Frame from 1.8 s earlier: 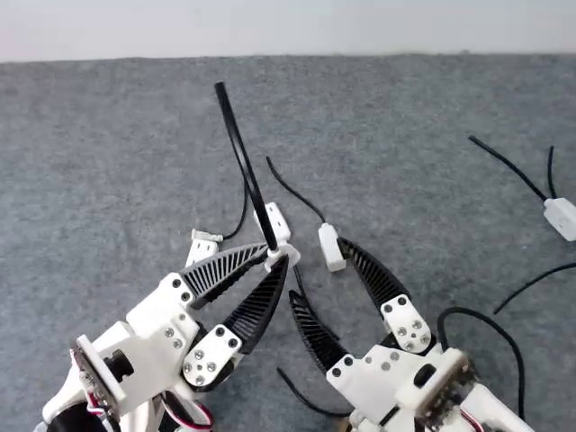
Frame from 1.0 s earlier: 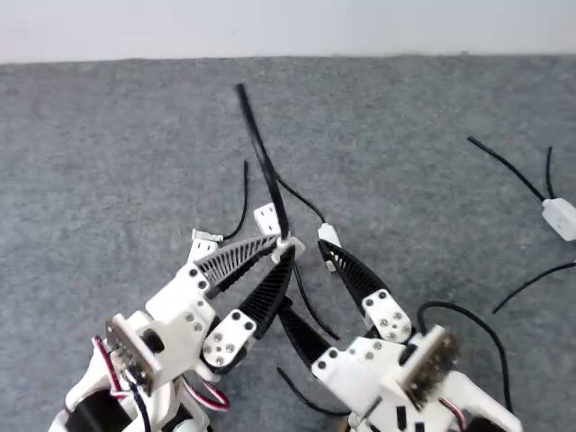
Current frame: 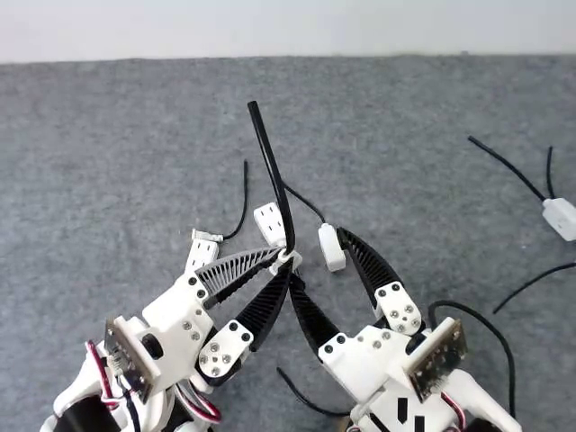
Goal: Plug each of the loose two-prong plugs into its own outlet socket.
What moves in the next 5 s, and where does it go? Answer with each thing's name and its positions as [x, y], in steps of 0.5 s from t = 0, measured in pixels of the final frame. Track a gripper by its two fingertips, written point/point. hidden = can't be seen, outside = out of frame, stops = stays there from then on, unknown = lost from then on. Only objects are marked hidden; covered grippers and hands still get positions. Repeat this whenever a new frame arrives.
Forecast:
white two-prong plug with black cord: [285, 262] [284, 266] [265, 255] [241, 235] [216, 225] [212, 221] [208, 217] [206, 216] [206, 215] [212, 215] [224, 220]
left gripper: [282, 247]/[293, 258] [281, 253]/[292, 264] [258, 247]/[274, 257] [240, 225]/[251, 226] [215, 212]/[225, 213] [210, 210]/[220, 212] [205, 209]/[216, 211] [202, 210]/[213, 212] [202, 209]/[214, 210] [208, 209]/[219, 211] [220, 212]/[232, 216]
right gripper: [292, 274]/[339, 228] [292, 274]/[338, 226] [301, 242]/[356, 205] [298, 239]/[351, 205] [292, 237]/[345, 203] [292, 237]/[344, 203] stops

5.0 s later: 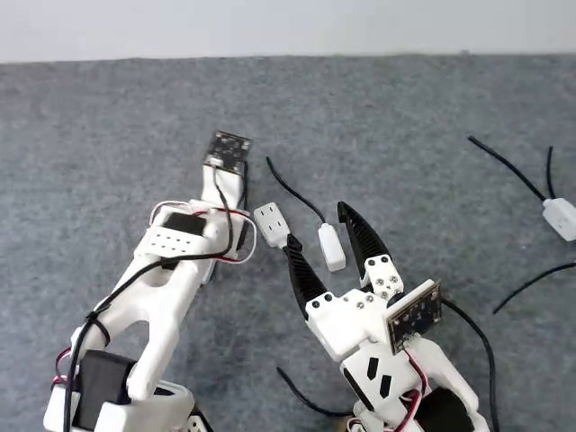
white two-prong plug with black cord: [224, 220] [232, 245] [232, 245] [232, 245] [232, 245] [232, 245] [232, 245] [232, 245] [232, 247] [231, 250] [230, 253]
left gripper: [220, 212]/[232, 216] [229, 235]/[241, 245] [229, 235]/[250, 254] [228, 234]/[281, 274] [210, 234]/[261, 268] [212, 236]/[265, 265] [215, 237]/[269, 263] [218, 239]/[273, 260] [220, 242]/[260, 256] [223, 246]/[247, 251] [224, 245]/[239, 247]

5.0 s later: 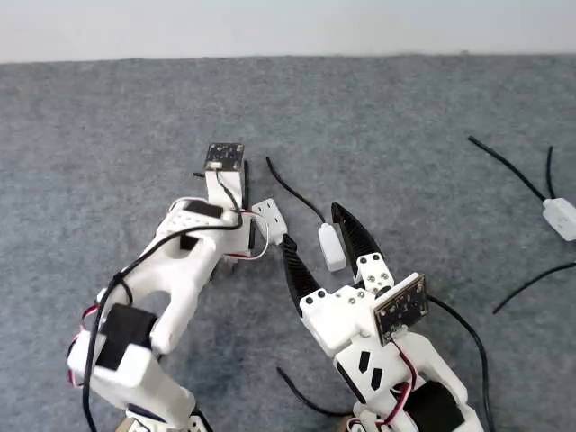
white two-prong plug with black cord: [230, 253] [230, 253] [208, 198] [235, 181] [276, 178] [309, 175] [330, 163] [385, 201] [416, 261] [424, 283] [381, 262]
left gripper: [224, 245]/[239, 247] [224, 245]/[239, 247] [203, 191]/[218, 193] [233, 172]/[247, 177] [278, 164]/[291, 172] [322, 150]/[336, 159] [344, 136]/[358, 148] [405, 173]/[418, 193] [439, 237]/[453, 256] [449, 261]/[462, 278] [400, 236]/[414, 256]
right gripper: [284, 234]/[334, 203] [284, 234]/[334, 203] [284, 234]/[334, 203] [269, 248]/[315, 212] [267, 254]/[312, 218] [331, 217]/[385, 199] [345, 214]/[397, 202] [289, 246]/[335, 214] [280, 235]/[327, 200] [281, 228]/[331, 195] [295, 220]/[346, 190]

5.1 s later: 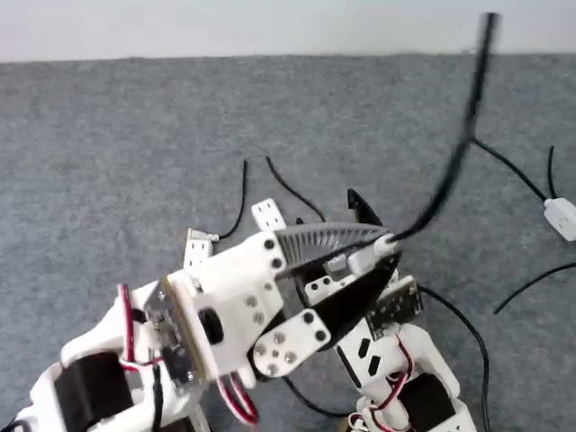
white two-prong plug with black cord: [370, 257] [363, 257] [393, 268] [395, 270] [394, 270] [396, 270] [397, 270] [383, 266] [370, 262] [369, 259] [371, 257]
left gripper: [388, 229]/[401, 250] [383, 229]/[398, 250] [413, 244]/[427, 264] [403, 251]/[415, 272] [400, 252]/[411, 274] [401, 252]/[412, 274] [402, 252]/[414, 274] [385, 249]/[397, 271] [367, 246]/[380, 268] [363, 242]/[378, 263] [363, 238]/[379, 257]
right gripper: [298, 218]/[349, 189] [281, 235]/[327, 201] [274, 240]/[319, 204] [284, 231]/[333, 199] [288, 228]/[337, 197] [288, 228]/[338, 196] [289, 228]/[339, 195] [294, 225]/[344, 194] [299, 223]/[349, 193] [296, 224]/[346, 194] [291, 227]/[341, 195]

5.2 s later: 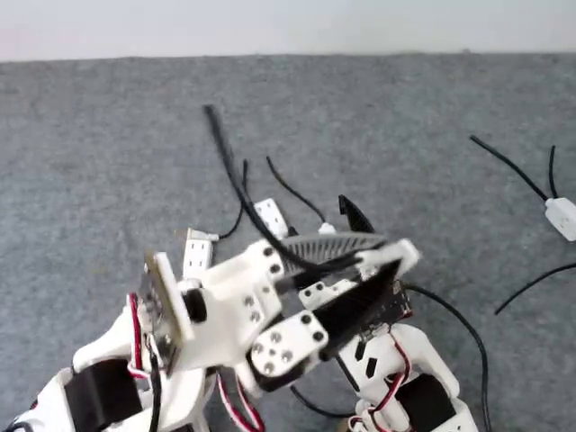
white two-prong plug with black cord: [393, 257] [400, 273] [363, 276] [355, 282] [347, 287] [342, 292] [269, 208] [213, 156] [188, 164] [195, 206] [215, 239]
left gripper: [387, 239]/[401, 260] [395, 255]/[409, 274] [356, 259]/[372, 278] [349, 266]/[363, 286] [341, 273]/[355, 294] [337, 282]/[351, 301] [261, 200]/[277, 210] [206, 148]/[224, 153] [184, 157]/[203, 163] [192, 197]/[201, 211] [214, 229]/[215, 246]
right gripper: [291, 227]/[341, 195] [290, 227]/[340, 195] [289, 228]/[338, 195] [298, 223]/[349, 192] [307, 217]/[359, 189] [317, 212]/[370, 186] [348, 198]/[403, 184] [367, 189]/[424, 182] [373, 189]/[431, 182] stops

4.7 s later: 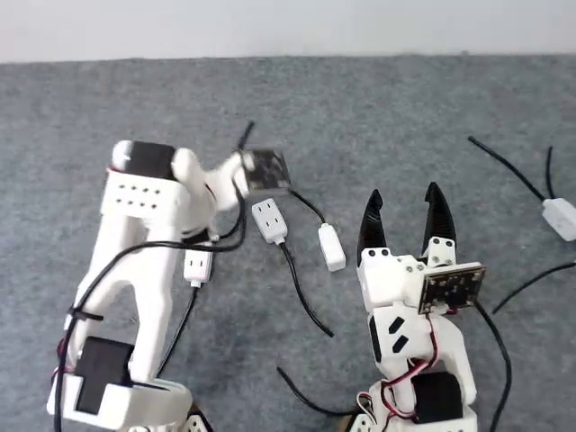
white two-prong plug with black cord: [205, 227] [222, 247] [210, 229] [229, 209] [262, 199] [263, 204] [264, 209] [265, 214] stops
left gripper: [203, 217]/[207, 234] [221, 237]/[220, 255] [208, 219]/[211, 238] [226, 200]/[234, 217] [257, 191]/[270, 205] [258, 196]/[271, 210] [259, 201]/[272, 215] [260, 205]/[277, 223] [259, 204]/[298, 239] [249, 197]/[308, 245] [224, 181]/[298, 235]
right gripper: [375, 189]/[433, 183] [375, 189]/[433, 183] [373, 190]/[429, 184] [365, 192]/[419, 184] [347, 199]/[401, 185] [352, 202]/[406, 189] [357, 205]/[410, 193] [361, 208]/[414, 196] stops

